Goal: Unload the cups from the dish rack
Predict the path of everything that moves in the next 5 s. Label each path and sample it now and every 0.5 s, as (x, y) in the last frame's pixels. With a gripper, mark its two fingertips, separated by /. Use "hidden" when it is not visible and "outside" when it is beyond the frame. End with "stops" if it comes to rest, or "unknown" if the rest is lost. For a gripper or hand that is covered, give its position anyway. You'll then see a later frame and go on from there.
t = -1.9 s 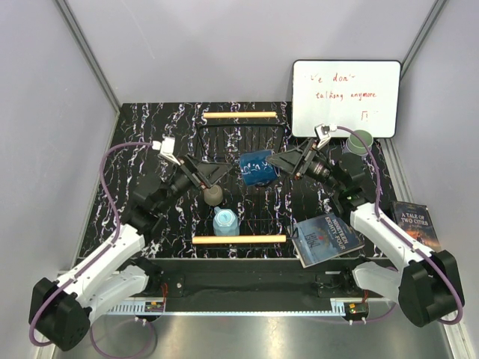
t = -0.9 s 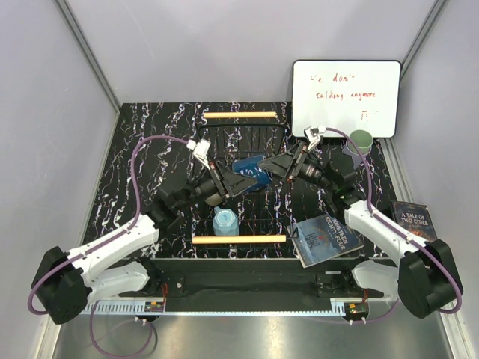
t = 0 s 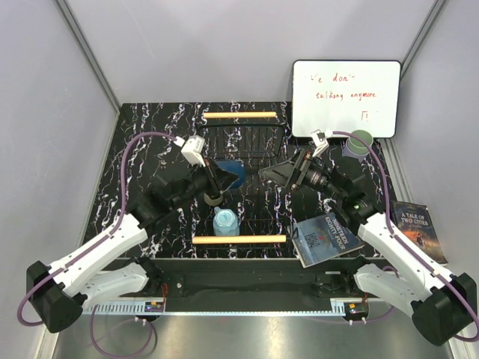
dark blue mug: (228, 174) (193, 141) (169, 134) (156, 129) (163, 139) (163, 139) (163, 139) hidden (163, 139) stops
robot's left gripper: (236, 175)/(238, 175) (201, 141)/(204, 140) (171, 108)/(173, 107) (164, 122)/(165, 121) (170, 134)/(172, 133) (168, 138)/(175, 134) (158, 125)/(177, 113) (176, 129)/(202, 119) (156, 163)/(182, 152) (155, 174)/(181, 163) (156, 175)/(182, 164)
robot's right gripper: (261, 171)/(270, 171) (266, 171)/(280, 174) (268, 161)/(286, 165) (263, 162)/(283, 167) (260, 165)/(280, 170) (259, 164)/(279, 169) (261, 164)/(282, 168) (235, 171)/(260, 166) (218, 227)/(242, 213) (213, 230)/(236, 218) (217, 231)/(235, 222)

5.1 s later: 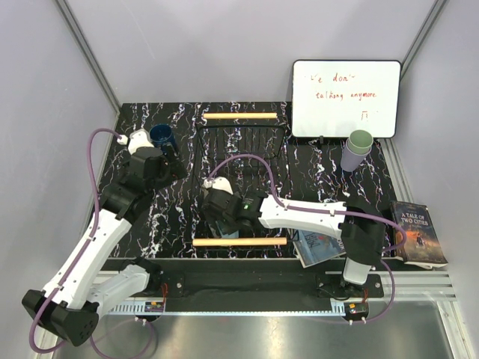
light blue mug: (225, 224) (233, 198) (252, 161) (249, 151) (251, 151) (257, 155) (255, 160) (252, 158) (250, 153) (246, 152) (249, 156)
robot's left gripper: (156, 175)/(182, 164) (159, 174)/(185, 163) (185, 157)/(205, 149) (216, 150)/(225, 148) (222, 151)/(229, 151) (216, 151)/(229, 151) (214, 146)/(227, 146) (222, 146)/(231, 148) (231, 150)/(239, 152) (249, 162)/(252, 163) (252, 164)/(253, 165)
robot's right gripper: (217, 231)/(236, 222) (224, 197)/(247, 187) (266, 148)/(281, 151) (253, 151)/(255, 152) (254, 152)/(254, 152) (257, 156)/(259, 155) (257, 162)/(262, 162) (254, 159)/(259, 160) (255, 153)/(256, 153) (251, 152)/(250, 154) (254, 156)/(252, 158)

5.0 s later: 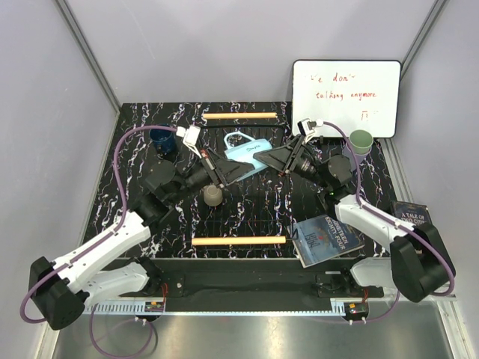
light blue mug: (249, 156) (251, 159) (250, 161) (249, 161) (251, 161) (250, 162) (251, 166) (253, 171) (255, 173) (250, 170) (224, 148)
robot's left gripper: (252, 164)/(253, 164) (249, 169)/(252, 169) (247, 170)/(249, 171) (249, 172)/(250, 172) (253, 170)/(253, 171) (260, 167)/(263, 170) (257, 168)/(258, 169) (252, 173)/(254, 174) (254, 175)/(256, 175) (254, 174)/(256, 174) (237, 155)/(239, 154)
robot's right gripper: (254, 155)/(252, 157) (255, 162)/(256, 163) (253, 164)/(252, 165) (253, 166)/(252, 167) (255, 166)/(252, 167) (252, 171)/(252, 171) (253, 175)/(252, 172) (255, 184)/(258, 177) (257, 186)/(262, 180) (257, 186)/(262, 180) (263, 188)/(276, 181)

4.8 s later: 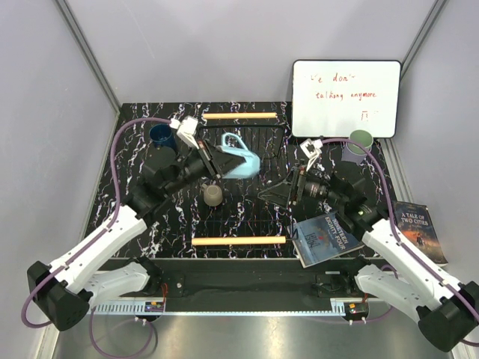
light blue mug: (239, 158) (205, 136) (167, 132) (132, 143) (133, 139) (137, 142) (138, 142) (138, 141) hidden hidden hidden
robot's left gripper: (243, 158)/(245, 158) (228, 150)/(230, 150) (154, 117)/(157, 116) (133, 137)/(135, 136) (139, 135)/(141, 134) (142, 137)/(144, 135) (143, 137)/(145, 136) (134, 132)/(147, 123) (139, 108)/(158, 93) (155, 147)/(177, 134) (161, 171)/(185, 161)
robot's right gripper: (259, 194)/(268, 186) (270, 183)/(288, 181) (275, 179)/(295, 178) (274, 175)/(293, 172) (271, 173)/(291, 171) (267, 173)/(287, 171) (267, 172)/(287, 171) (267, 172)/(287, 170) (254, 166)/(274, 164) (221, 181)/(244, 174) (217, 190)/(239, 182)

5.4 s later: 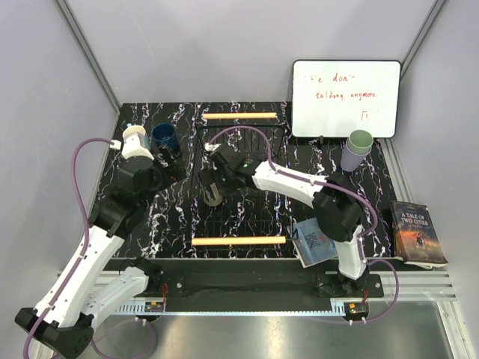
small beige cup: (213, 194) (213, 194) (213, 194) (226, 164) (255, 153) (249, 162) (248, 165) (247, 167) (256, 164) stops
robot's left gripper: (159, 172)/(183, 162) (160, 175)/(184, 165) (161, 178)/(185, 167) (163, 177)/(187, 167) (194, 160)/(212, 154) (218, 149)/(225, 144) (232, 150)/(233, 149) (240, 151)/(242, 150) (233, 153)/(239, 154) (243, 154)/(246, 154) (255, 162)/(258, 162)
robot's right gripper: (208, 199)/(229, 189) (203, 200)/(223, 190) (207, 200)/(222, 193) (218, 179)/(234, 172) (251, 161)/(261, 159) (243, 165)/(246, 162) (240, 170)/(242, 167) (239, 172)/(241, 169) (248, 170)/(251, 165) stops

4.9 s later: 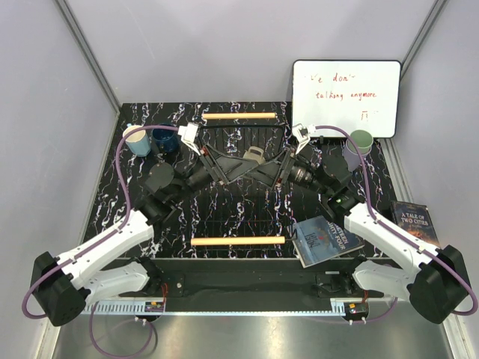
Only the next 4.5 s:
small beige cup: (253, 164) (254, 165) (258, 168) (256, 169) (239, 155) (219, 128) hidden (159, 177) (154, 179) (153, 178)
robot's left gripper: (255, 161)/(257, 161) (256, 163)/(256, 163) (260, 164)/(260, 164) (260, 166)/(261, 166) (245, 156)/(247, 156) (216, 129)/(218, 129) (167, 148)/(168, 147) (164, 171)/(166, 171) (158, 177)/(159, 176) (156, 173)/(158, 172)
robot's right gripper: (244, 170)/(248, 166) (245, 173)/(248, 167) (249, 176)/(253, 170) (251, 183)/(258, 177) (265, 179)/(282, 175) (286, 179)/(308, 180) (288, 179)/(310, 180) (287, 186)/(308, 187) (285, 188)/(306, 189) (280, 187)/(302, 188)

